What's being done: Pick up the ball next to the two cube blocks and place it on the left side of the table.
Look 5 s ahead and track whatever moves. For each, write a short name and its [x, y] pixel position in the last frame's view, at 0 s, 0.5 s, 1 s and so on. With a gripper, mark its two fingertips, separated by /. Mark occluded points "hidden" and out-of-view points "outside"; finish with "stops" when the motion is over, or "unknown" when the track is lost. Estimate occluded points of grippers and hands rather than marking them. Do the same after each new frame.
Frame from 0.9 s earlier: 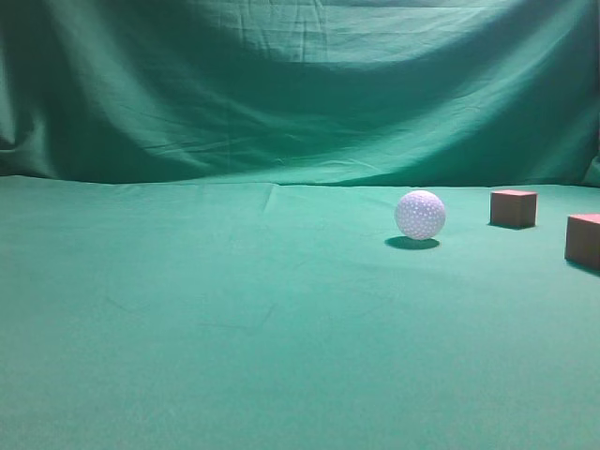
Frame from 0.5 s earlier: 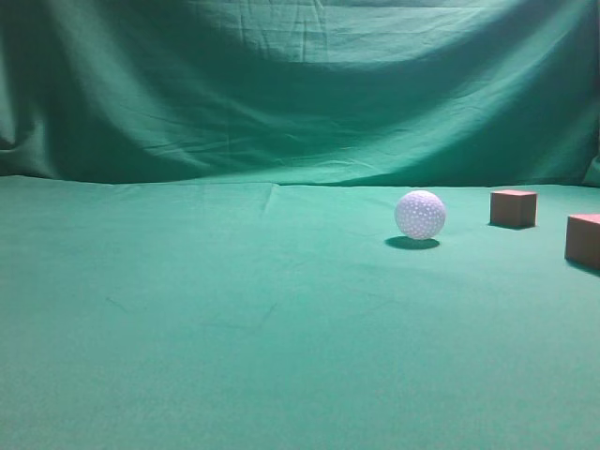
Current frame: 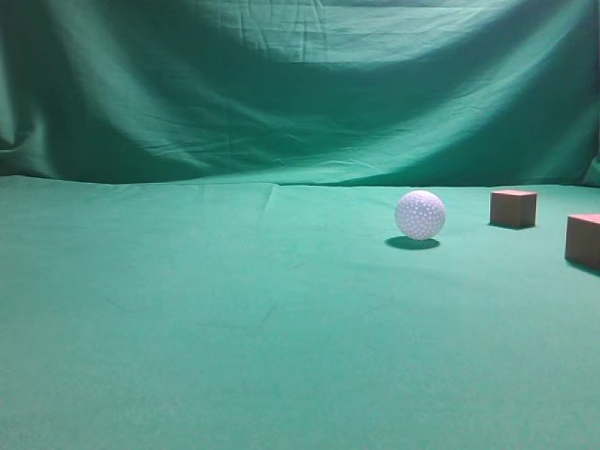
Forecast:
white dimpled ball: [420, 215] [420, 215] [420, 215] [420, 215] [420, 215] [420, 215] [413, 186] [260, 57] [145, 123] [32, 198] [26, 202]
robot's right gripper: outside outside outside outside [412, 137]/[451, 143] [388, 225]/[416, 227] [311, 101]/[333, 108] [62, 80]/[95, 83] outside/[21, 186] outside/[39, 177] outside

